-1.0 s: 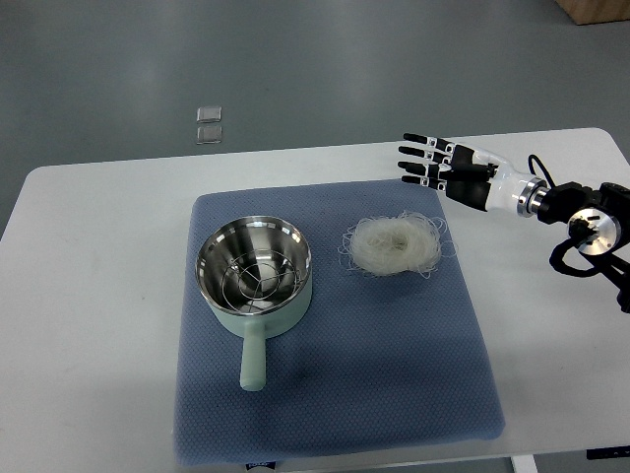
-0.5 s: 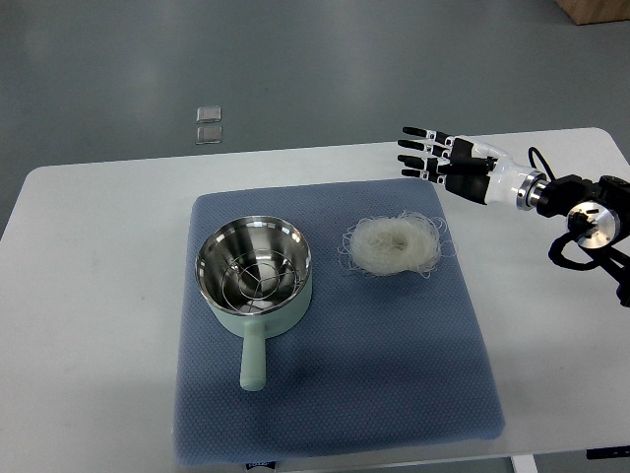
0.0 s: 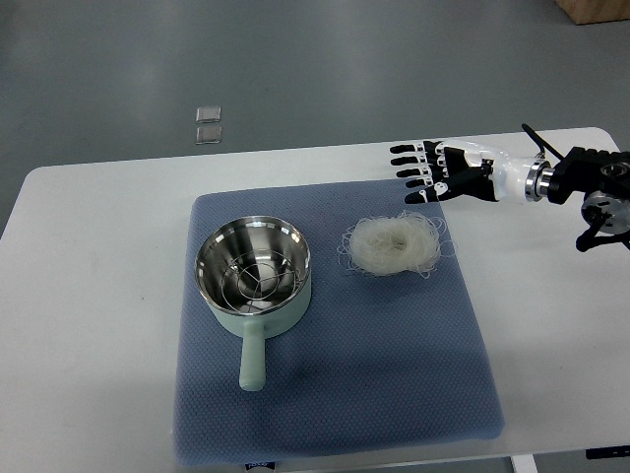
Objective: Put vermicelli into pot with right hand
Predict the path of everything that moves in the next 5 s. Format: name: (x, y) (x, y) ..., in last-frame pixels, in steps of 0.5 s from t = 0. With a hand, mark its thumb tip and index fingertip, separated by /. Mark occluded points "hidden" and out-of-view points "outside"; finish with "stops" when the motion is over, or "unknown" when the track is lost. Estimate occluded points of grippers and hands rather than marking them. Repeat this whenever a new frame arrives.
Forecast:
white vermicelli bundle: (394, 245) (394, 245) (394, 245) (393, 246) (392, 247) (392, 249) (384, 233) (356, 180) (307, 152) (255, 185) (242, 226)
five-fingered robot hand: (406, 200)/(390, 150) (409, 235)/(373, 177) (398, 253)/(359, 197) (395, 276)/(354, 223) (398, 278)/(358, 225) (386, 269)/(365, 225) (374, 247)/(361, 205) (347, 194)/(338, 145) (298, 166)/(287, 110) (248, 200)/(231, 141) (256, 219)/(236, 163)

